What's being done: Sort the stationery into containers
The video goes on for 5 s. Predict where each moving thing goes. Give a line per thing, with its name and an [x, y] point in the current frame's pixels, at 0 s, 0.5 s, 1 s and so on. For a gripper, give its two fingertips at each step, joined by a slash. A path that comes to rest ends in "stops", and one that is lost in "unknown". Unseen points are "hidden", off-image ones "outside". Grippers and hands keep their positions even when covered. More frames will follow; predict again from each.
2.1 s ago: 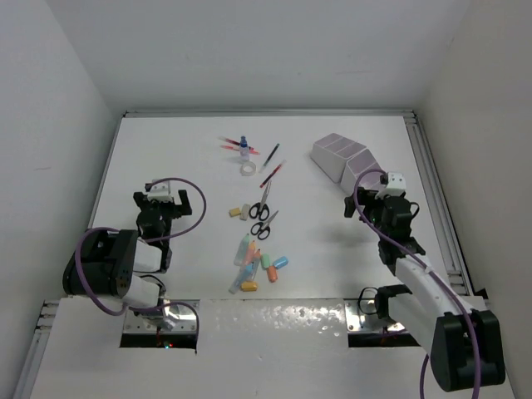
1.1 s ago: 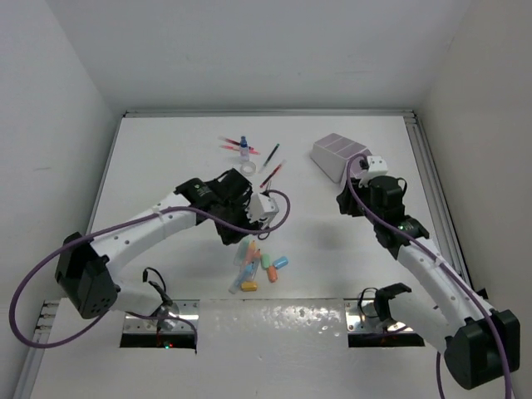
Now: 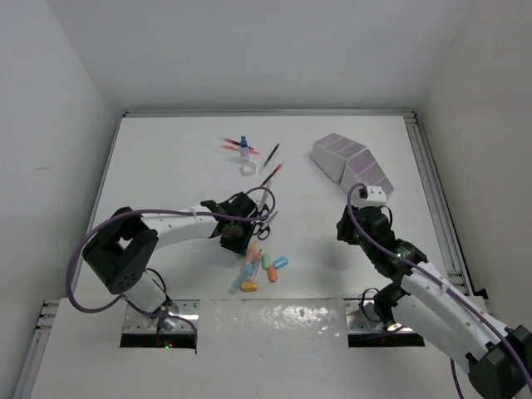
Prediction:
robot's left gripper: [237, 251]/[244, 254] [237, 250]/[244, 252] [232, 244]/[237, 247] [211, 194]/[218, 197] [188, 189]/[195, 191] [181, 190]/[188, 191] stops
robot's right gripper: [338, 224]/[351, 225] [341, 231]/[357, 231] [332, 233]/[341, 231] [278, 234]/[294, 228] [260, 237]/[273, 232] [255, 245]/[267, 241] [259, 250]/[268, 247] [261, 252]/[270, 250] [261, 254]/[271, 252] [266, 259]/[275, 256] [267, 257]/[274, 255]

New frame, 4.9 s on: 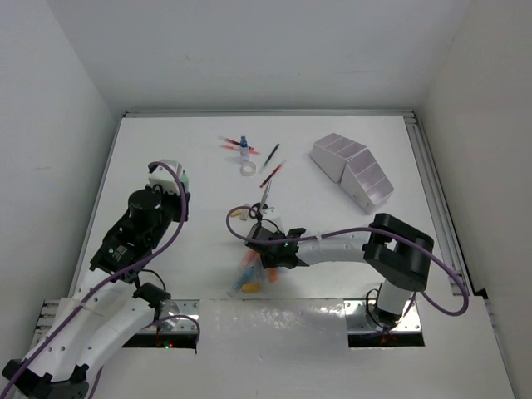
green highlighter body: [185, 183] [211, 197] [240, 207] [251, 193] [260, 181] stops
green highlighter cap: hidden hidden [267, 166] [265, 157] [263, 150] [262, 156] [260, 159] [260, 163] [260, 164] [263, 167] [261, 171]
robot's left gripper: [180, 192]/[187, 193] [193, 195]/[200, 197] [241, 209]/[243, 215] [261, 186]/[262, 192] [263, 188]/[264, 194] [262, 194]/[263, 201] [263, 192]/[264, 199] stops
robot's right gripper: [267, 259]/[276, 256] [268, 253]/[274, 251] [264, 161]/[269, 158] [265, 148]/[267, 143] [260, 150]/[262, 144] [261, 158]/[261, 152] [258, 160]/[258, 154] [258, 165]/[258, 159] [258, 166]/[258, 160] [260, 169]/[259, 163] [259, 185]/[254, 171]

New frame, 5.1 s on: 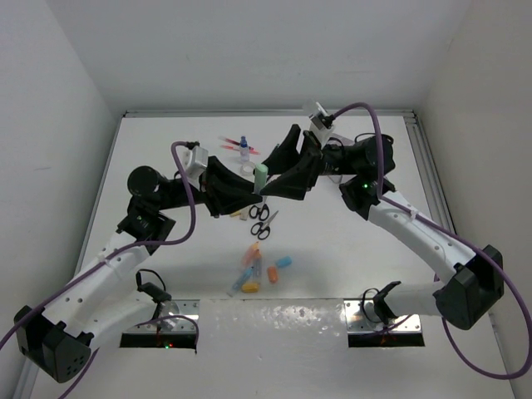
green highlighter body: [259, 184] [258, 180] [257, 175] [255, 171] [254, 170] [252, 169] [251, 169] [250, 169] [254, 173] [256, 194] [258, 223]
green highlighter cap: [261, 172] [261, 168] [260, 164] [257, 159] [257, 158] [255, 157] [253, 157] [252, 157] [256, 161] [255, 163] [253, 165]
robot's left gripper: [261, 188]/[262, 196] [259, 186]/[260, 192] [255, 179]/[258, 185] [253, 175]/[256, 181] [252, 174]/[255, 180] [251, 172]/[255, 179] [249, 172]/[252, 178] [249, 174]/[253, 180] [254, 180]/[257, 187] [254, 178]/[257, 184] [255, 182]/[260, 194]
robot's right gripper: [260, 188]/[254, 171] [260, 187]/[260, 166] [252, 179]/[259, 163] [249, 175]/[259, 162] [250, 176]/[258, 166] [248, 177]/[254, 170] [246, 175]/[252, 169] [243, 176]/[250, 167] [240, 171]/[245, 165] [241, 170]/[246, 164] [241, 175]/[244, 170]

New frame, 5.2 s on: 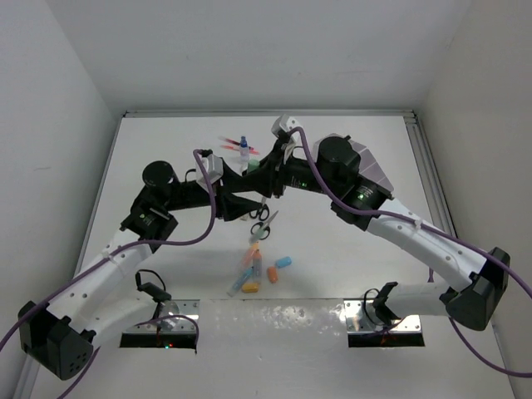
green highlighter body: [258, 234] [275, 245] [287, 244] [287, 244] hidden hidden hidden hidden hidden hidden [226, 196]
green highlighter cap: [253, 165] [274, 168] [304, 181] hidden hidden [339, 239] [339, 240] [338, 240] hidden hidden [330, 237]
robot's left gripper: [259, 188]/[262, 204] [257, 188]/[259, 204] [253, 193]/[260, 209] [273, 226]/[278, 242] [283, 233]/[289, 253] [285, 233]/[291, 250] [291, 239]/[292, 243] [280, 228]/[282, 234] [264, 204]/[265, 211] [238, 198]/[242, 204] [226, 193]/[231, 198]
robot's right gripper: [239, 178]/[241, 173] [246, 181]/[249, 176] [297, 198]/[301, 198] [328, 238]/[333, 239] [334, 242]/[342, 244] [335, 239]/[348, 242] [341, 235]/[355, 241] [334, 236]/[346, 243] [335, 241]/[338, 242] [325, 245]/[328, 241] [310, 233]/[327, 216]

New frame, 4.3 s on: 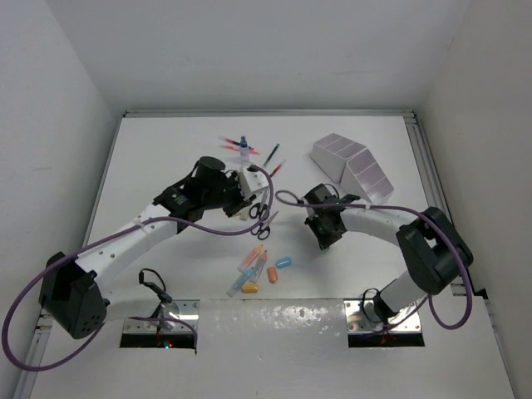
green highlighter body: hidden hidden [229, 197] [234, 198] [235, 198] [235, 198] [248, 200] [262, 204] [264, 206] [258, 204] [238, 195]
robot's left gripper: [249, 196]/[251, 202] [229, 198]/[233, 203] [229, 191]/[234, 196] [237, 194]/[242, 200] [240, 193]/[245, 199] [241, 191]/[246, 197] [243, 191]/[257, 222] [260, 207]/[262, 229] [267, 208]/[268, 219] [267, 205]/[268, 211] [233, 201]/[236, 204]
robot's right gripper: [324, 246]/[327, 244] [321, 244]/[331, 227] [282, 202]/[298, 194] [241, 186]/[253, 181] [235, 189]/[244, 185] [238, 190]/[241, 188] [248, 192]/[250, 190] [261, 196]/[262, 194] [259, 200]/[260, 197] [256, 200]/[263, 187] [318, 221]/[330, 233]

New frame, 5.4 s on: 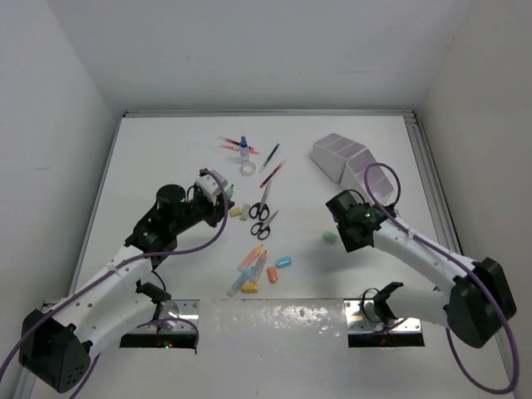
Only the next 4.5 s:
green highlighter body: [228, 196] [227, 196] [227, 196] [228, 196] [228, 196] [226, 195] [226, 189] [227, 184] [228, 182] [232, 183]
green highlighter cap: [330, 237] [330, 237] [330, 236] [329, 235] [326, 229] hidden [241, 157] [233, 160] [231, 163] [234, 167]
robot's left gripper: [230, 199]/[234, 203] [229, 199]/[233, 202] [228, 199]/[232, 202] [229, 198]/[233, 202] [229, 198]/[233, 202] [230, 199]/[234, 202] [231, 195]/[235, 198] [233, 187]/[238, 190] [232, 183]/[236, 186] [235, 183]/[239, 186]
robot's right gripper: [341, 223]/[348, 240] [335, 227]/[342, 244] [330, 227]/[335, 244] [331, 230]/[333, 238] [327, 222]/[330, 227] [274, 168]/[279, 168] [235, 158]/[240, 156] [229, 158]/[234, 156] [228, 162]/[233, 159] [231, 168]/[236, 166]

